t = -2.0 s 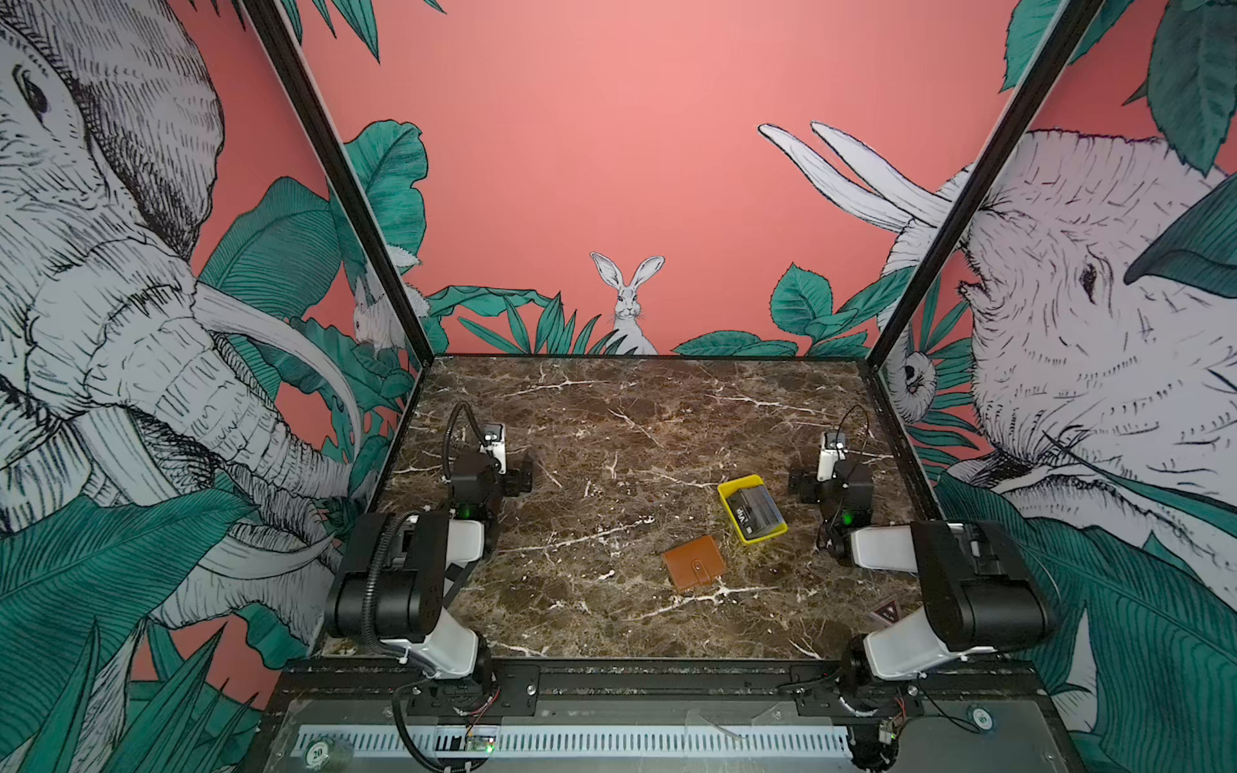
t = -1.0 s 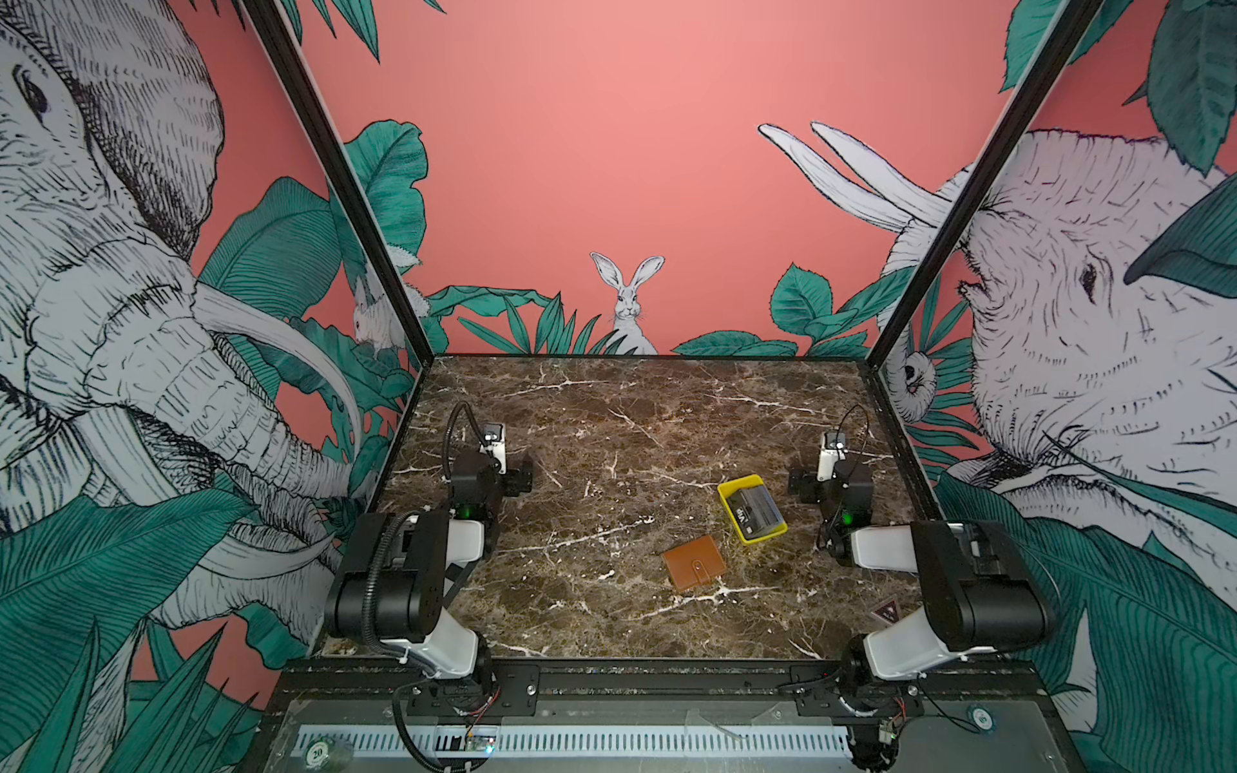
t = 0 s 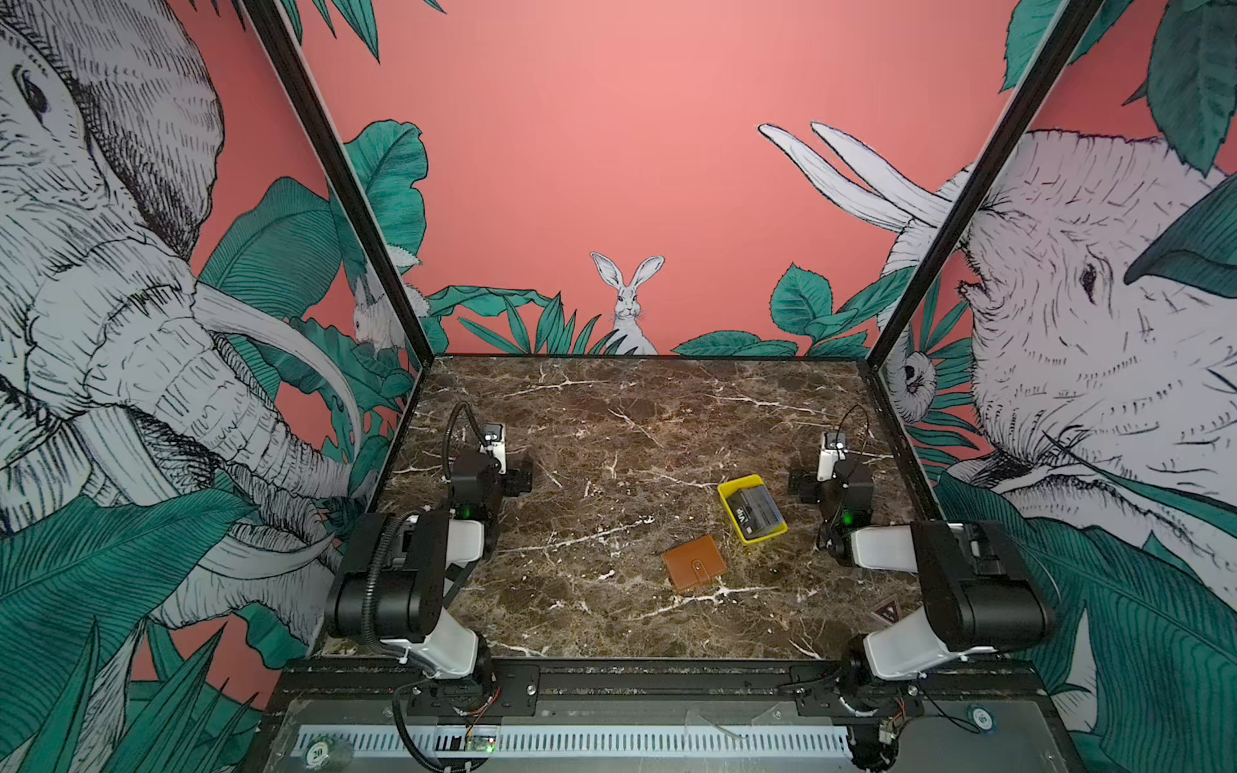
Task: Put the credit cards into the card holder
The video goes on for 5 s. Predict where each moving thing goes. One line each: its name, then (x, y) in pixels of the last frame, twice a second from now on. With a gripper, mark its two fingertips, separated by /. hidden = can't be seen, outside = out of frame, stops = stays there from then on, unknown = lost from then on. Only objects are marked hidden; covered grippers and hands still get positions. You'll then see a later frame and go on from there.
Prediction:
robot's left gripper: (482, 451)/(526, 455) (482, 451)/(526, 455) (482, 456)/(526, 460) (475, 443)/(521, 447) (481, 444)/(527, 441) (510, 463)/(553, 457) (535, 496)/(573, 486) (576, 522)/(612, 519) (590, 532)/(626, 529) (597, 521)/(631, 515) (602, 529)/(636, 524)
robot's right gripper: (794, 462)/(841, 463) (795, 461)/(841, 463) (798, 463)/(845, 465) (808, 448)/(857, 452) (801, 451)/(847, 461) (797, 460)/(841, 476) (794, 479)/(837, 497) (748, 523)/(787, 526) (716, 568)/(748, 561) (711, 573)/(739, 572) (717, 580)/(740, 580)

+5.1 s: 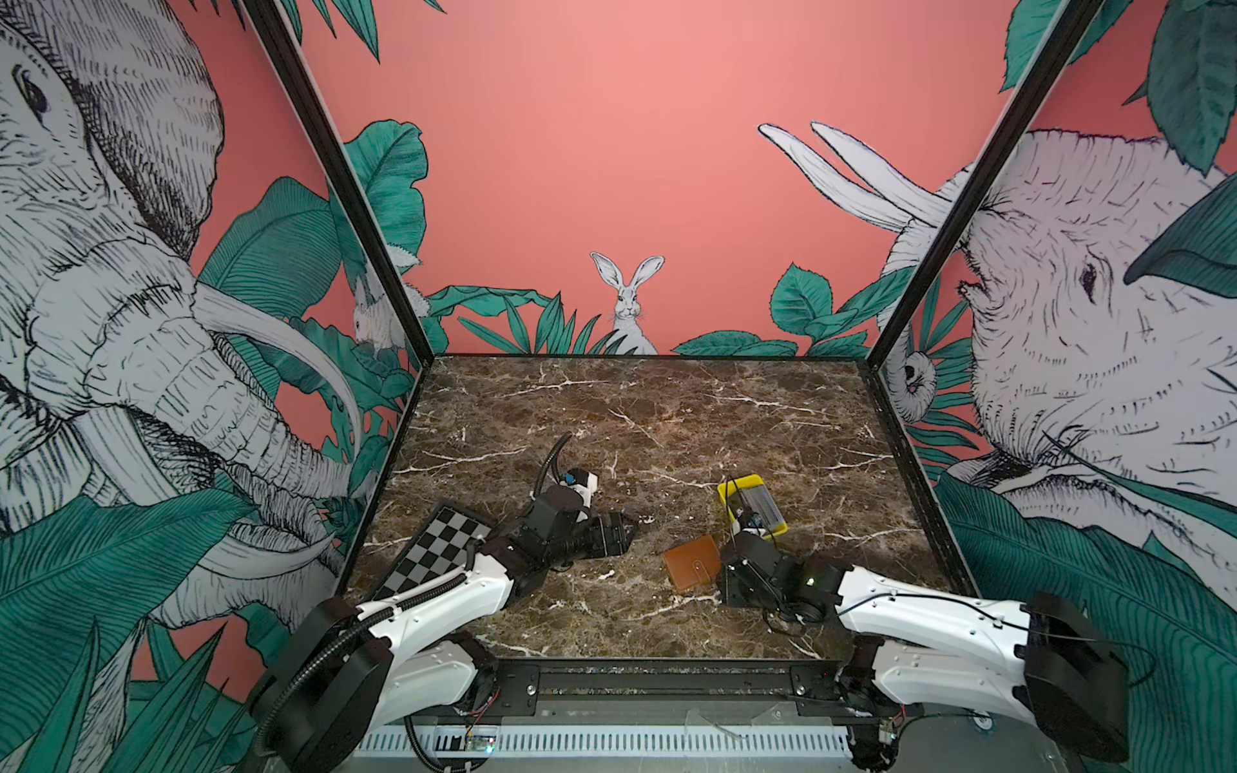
brown leather card holder: (694, 562) (693, 562) (690, 562) (694, 562) (690, 560) (670, 548) stops
robot's right gripper: (717, 580)/(739, 580) (722, 576)/(738, 577) (699, 553)/(710, 553) (722, 572)/(731, 572) (724, 582)/(731, 582) (694, 553)/(698, 553) (704, 557)/(709, 557) (702, 561)/(706, 561) (699, 547)/(703, 547) (685, 533)/(691, 534) (691, 534)/(696, 534)

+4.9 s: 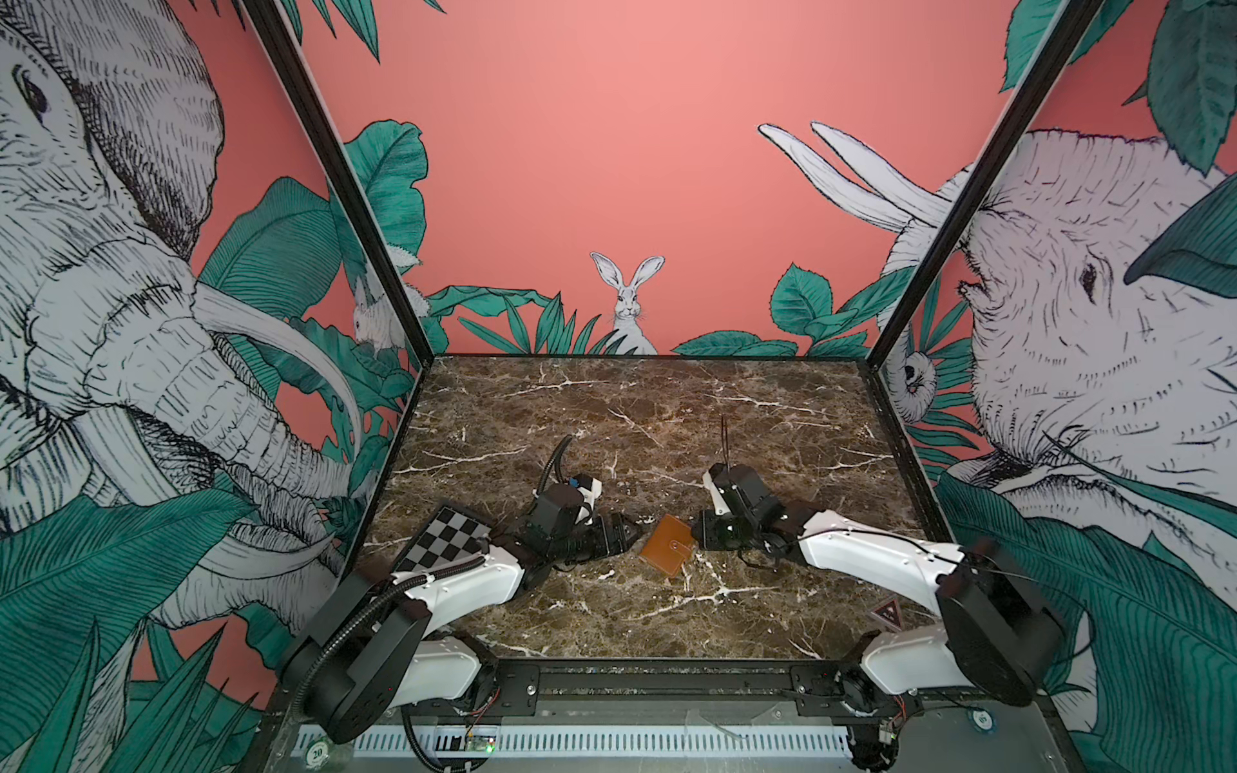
robot's left gripper: (614, 541)/(642, 531) (623, 546)/(650, 538) (632, 544)/(657, 536) (634, 543)/(659, 535) (635, 543)/(662, 535) (653, 543)/(673, 536) (657, 547)/(671, 542) (661, 545)/(668, 542) (661, 547)/(663, 547) (657, 549)/(658, 548) (654, 537)/(655, 537)

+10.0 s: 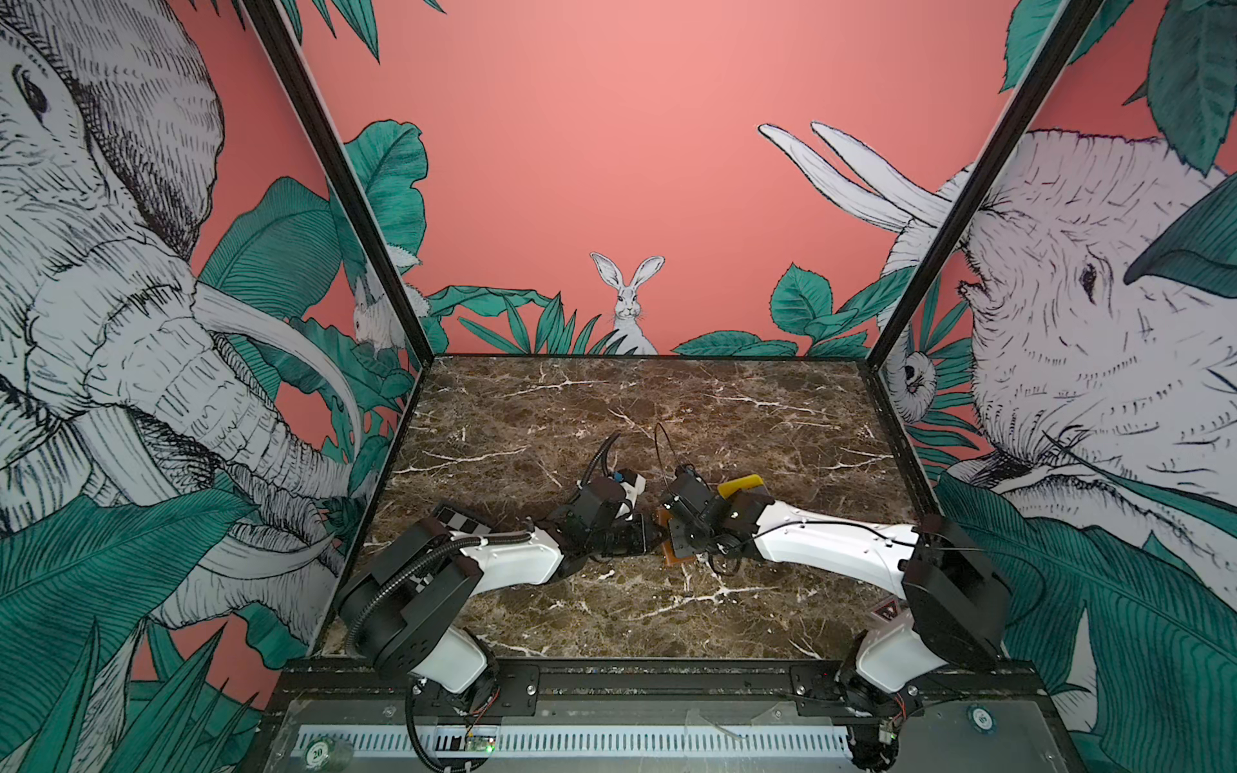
robot's left gripper: (666, 536)/(667, 535) (665, 534)/(666, 534) (662, 538)/(664, 538) (656, 546)/(666, 544) (640, 547)/(668, 539) (639, 549)/(672, 539) (641, 548)/(674, 539) (644, 551)/(673, 541) (629, 548)/(654, 538) (622, 556)/(640, 549) (625, 559)/(640, 553)

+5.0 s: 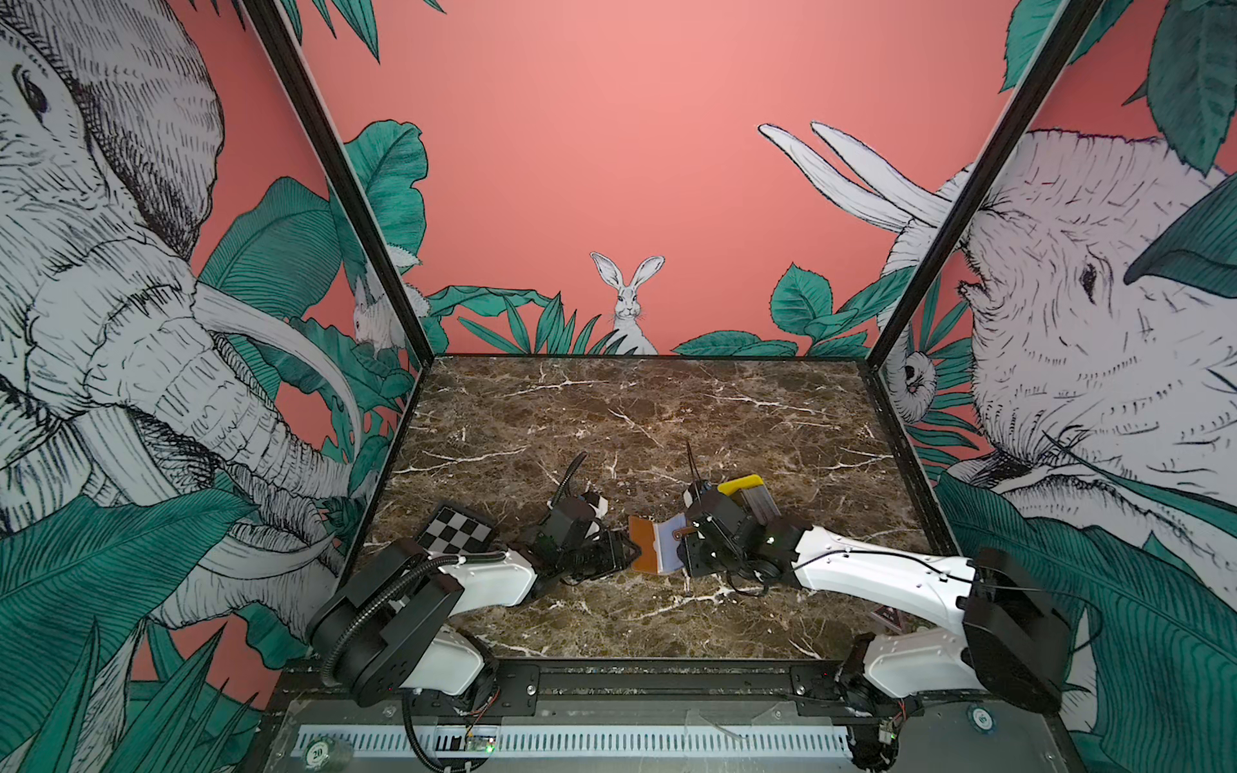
robot's left gripper: (624, 559)/(640, 553) (622, 565)/(637, 559) (625, 567)/(640, 562) (627, 572)/(643, 567) (615, 560)/(629, 557) (631, 550)/(640, 548) (643, 543)/(647, 542) (643, 543)/(646, 542) (642, 546)/(645, 545) (640, 548)/(643, 547) (625, 561)/(629, 560)
robot's right gripper: (679, 553)/(695, 550) (661, 540)/(676, 537) (652, 545)/(663, 544) (653, 555)/(671, 553) (648, 554)/(668, 550) (649, 556)/(666, 552) (648, 557)/(665, 553) (659, 549)/(675, 546) (663, 540)/(676, 540) (667, 542)/(678, 544) (659, 564)/(671, 564)

